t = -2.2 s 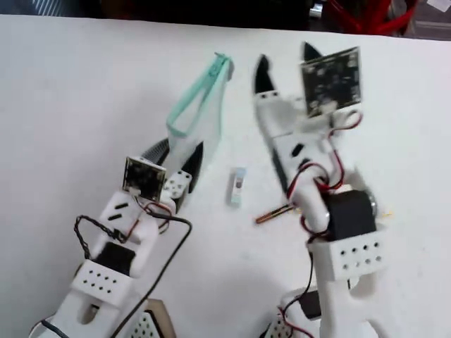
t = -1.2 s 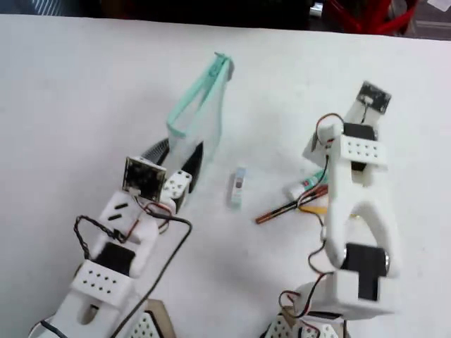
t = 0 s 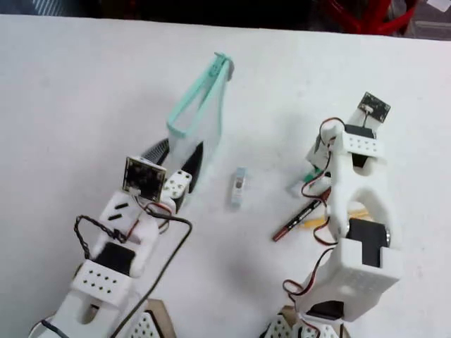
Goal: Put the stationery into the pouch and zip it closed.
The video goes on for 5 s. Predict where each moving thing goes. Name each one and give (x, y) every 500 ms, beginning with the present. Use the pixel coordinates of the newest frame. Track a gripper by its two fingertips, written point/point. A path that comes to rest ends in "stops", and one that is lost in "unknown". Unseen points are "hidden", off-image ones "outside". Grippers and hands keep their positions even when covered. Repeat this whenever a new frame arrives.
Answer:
green and white glue stick: (314, 176) (314, 176) (314, 176) (315, 175) (319, 174) (325, 159) (331, 128) (317, 96) (313, 87) (312, 113) (280, 92)
right gripper: (324, 170)/(350, 189) (323, 169)/(349, 187) (322, 168)/(346, 185) (321, 163)/(341, 178) (324, 160)/(339, 172) (326, 145)/(340, 156) (330, 113)/(347, 123) (314, 72)/(339, 79) (298, 70)/(328, 66) (295, 99)/(330, 92) (263, 79)/(297, 69)

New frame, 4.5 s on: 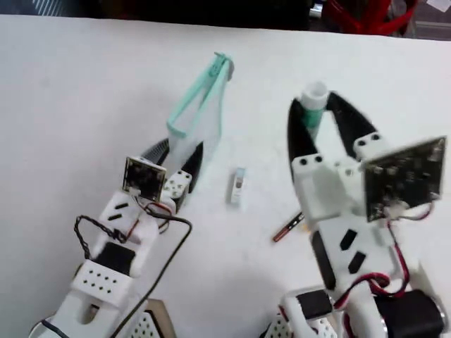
green and white glue stick: (312, 113) (280, 92) (215, 72) (191, 65) (200, 77) (208, 84) hidden hidden hidden hidden hidden
right gripper: (295, 99)/(330, 92) (263, 79)/(297, 69) (198, 61)/(227, 48) (174, 54)/(200, 41) (184, 66)/(208, 55) (191, 74)/(215, 63) (196, 73)/(220, 60) (213, 73)/(238, 59) (261, 101)/(287, 93) (312, 151)/(339, 151) (337, 177)/(361, 185)

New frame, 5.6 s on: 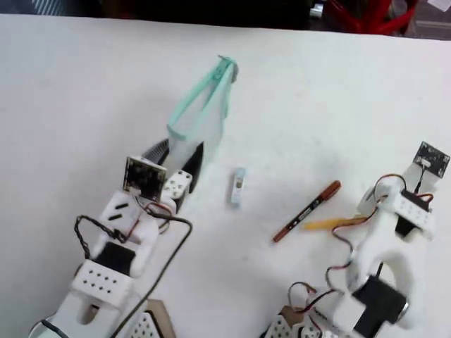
yellow pen: (348, 221) (349, 222) (347, 224) (343, 226) (344, 228) (354, 218) (351, 166) (339, 120) (282, 86) (220, 78) hidden
right gripper: (368, 208)/(387, 225) (374, 214)/(389, 231) (373, 216)/(384, 230) (370, 217)/(378, 228) (373, 214)/(378, 223) (376, 196)/(383, 202) (371, 139)/(382, 144) (357, 94)/(371, 96) (297, 66)/(312, 62) (216, 59)/(230, 50) (178, 74)/(193, 61)

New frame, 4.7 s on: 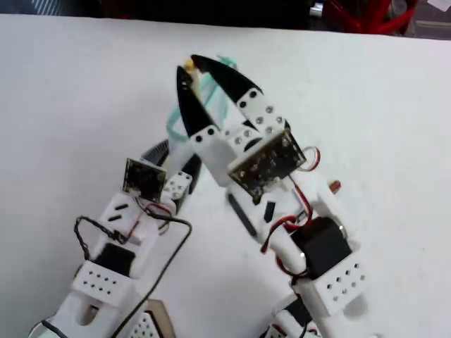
brown and black marker: (307, 211) (307, 211) (307, 211) (307, 211) (307, 211) (307, 211) (307, 211) (307, 211) (307, 211) (310, 212) (331, 212)
right gripper: (179, 66)/(192, 56) (177, 79)/(193, 64) (175, 92)/(195, 73) (192, 95)/(215, 75) (244, 109)/(272, 96) (307, 148)/(340, 147) (315, 185)/(346, 190) (315, 188)/(342, 195) (318, 189)/(337, 198) (320, 191)/(333, 198) (345, 192)/(354, 198)

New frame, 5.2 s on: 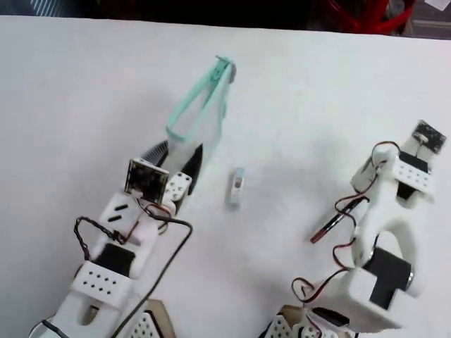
brown and black marker: (345, 212) (367, 213) (349, 201) (312, 176) (272, 113) (231, 51) (207, 46) (188, 55) hidden hidden hidden
right gripper: (360, 192)/(369, 199) (386, 196)/(394, 204) (361, 179)/(374, 186) (315, 155)/(330, 154) (267, 97)/(286, 92) (220, 39)/(242, 29) (193, 32)/(214, 21) (172, 38)/(191, 26) (175, 52)/(196, 39) (184, 67)/(208, 53) (193, 83)/(220, 68)

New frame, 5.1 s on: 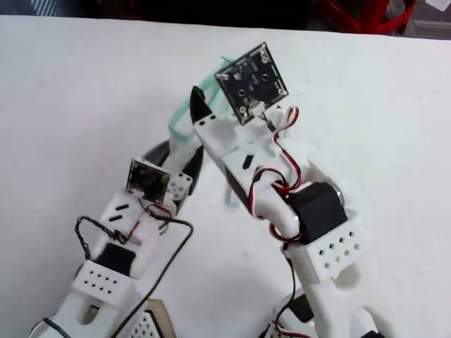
translucent pouch with mint zipper: (202, 124) (197, 122) (186, 120) (181, 118) (192, 123) (192, 123) (192, 123) (192, 123) (200, 124) (220, 125) (240, 137)
small light blue eraser: (238, 187) (238, 187) (238, 187) (238, 187) (238, 187) (238, 187) (237, 186) (246, 183) (262, 173) (270, 171) (270, 171)
left gripper: (175, 139)/(204, 144) (171, 137)/(199, 142) (159, 136)/(190, 138) (154, 136)/(186, 137) (167, 138)/(197, 142) (168, 138)/(197, 142) (168, 138)/(197, 142) (168, 138)/(197, 142) (174, 140)/(202, 145) (192, 134)/(218, 139) (214, 137)/(240, 144)
right gripper: (195, 86)/(223, 71) (229, 78)/(262, 68) (256, 126)/(286, 120) (232, 163)/(261, 156) (231, 176)/(257, 171) (229, 177)/(252, 174) (232, 177)/(246, 176) (240, 175)/(253, 173) (257, 163)/(271, 163) (265, 163)/(279, 163) (265, 163)/(279, 163)

